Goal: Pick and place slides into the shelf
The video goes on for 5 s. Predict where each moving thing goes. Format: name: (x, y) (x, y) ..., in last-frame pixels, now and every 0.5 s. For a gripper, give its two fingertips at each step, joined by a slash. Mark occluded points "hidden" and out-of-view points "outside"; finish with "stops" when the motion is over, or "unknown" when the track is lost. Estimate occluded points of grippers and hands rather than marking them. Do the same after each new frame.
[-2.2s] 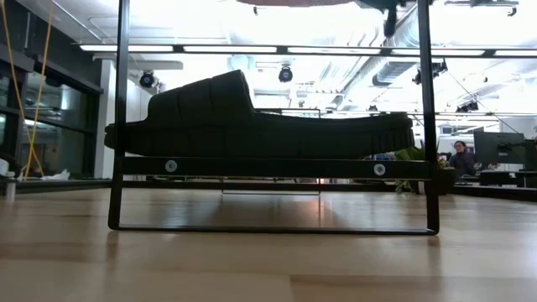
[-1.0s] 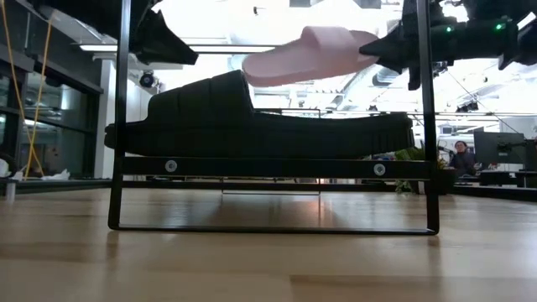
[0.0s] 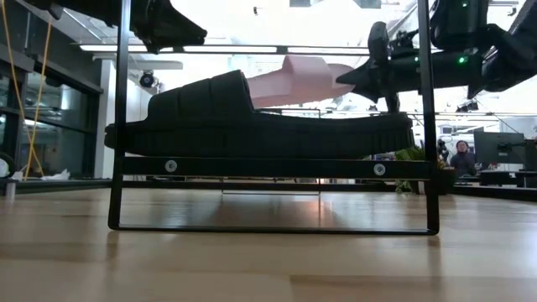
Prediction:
robot's left gripper: (206, 35)/(207, 29) (205, 38)/(206, 32) (204, 42)/(205, 35) (204, 41)/(205, 34) (204, 41)/(205, 34) (204, 41)/(205, 34) (204, 41)/(205, 34) (204, 41)/(205, 34) (203, 43)/(204, 37) (202, 46)/(203, 39) (180, 27)/(180, 17)
robot's right gripper: (338, 80)/(338, 82) (332, 113)/(333, 115) (332, 132)/(333, 133) (321, 137)/(322, 138) (319, 142)/(325, 152) (319, 147)/(332, 165) (318, 147)/(332, 167) (318, 150)/(333, 169) (326, 148)/(340, 167) (352, 121)/(363, 141) (360, 68)/(364, 89)

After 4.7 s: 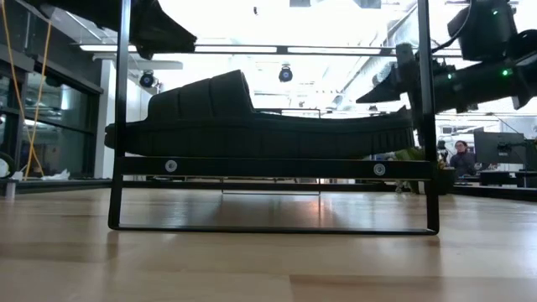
robot's left gripper: (198, 43)/(198, 36) (168, 32)/(168, 20) (160, 41)/(158, 30) (139, 24)/(135, 12) (123, 19)/(116, 6) (130, 22)/(123, 9) (132, 32)/(126, 19) (138, 44)/(130, 31) (144, 54)/(137, 42) (144, 65)/(138, 55) (144, 65)/(137, 55)
robot's right gripper: (355, 104)/(363, 123) (370, 40)/(371, 64) (379, 21)/(377, 45) outside/(402, 14) outside/(417, 23) outside/(419, 19) (427, 16)/(413, 39) (437, 4)/(418, 30) (429, 18)/(413, 42) (425, 37)/(410, 59) (424, 70)/(411, 87)

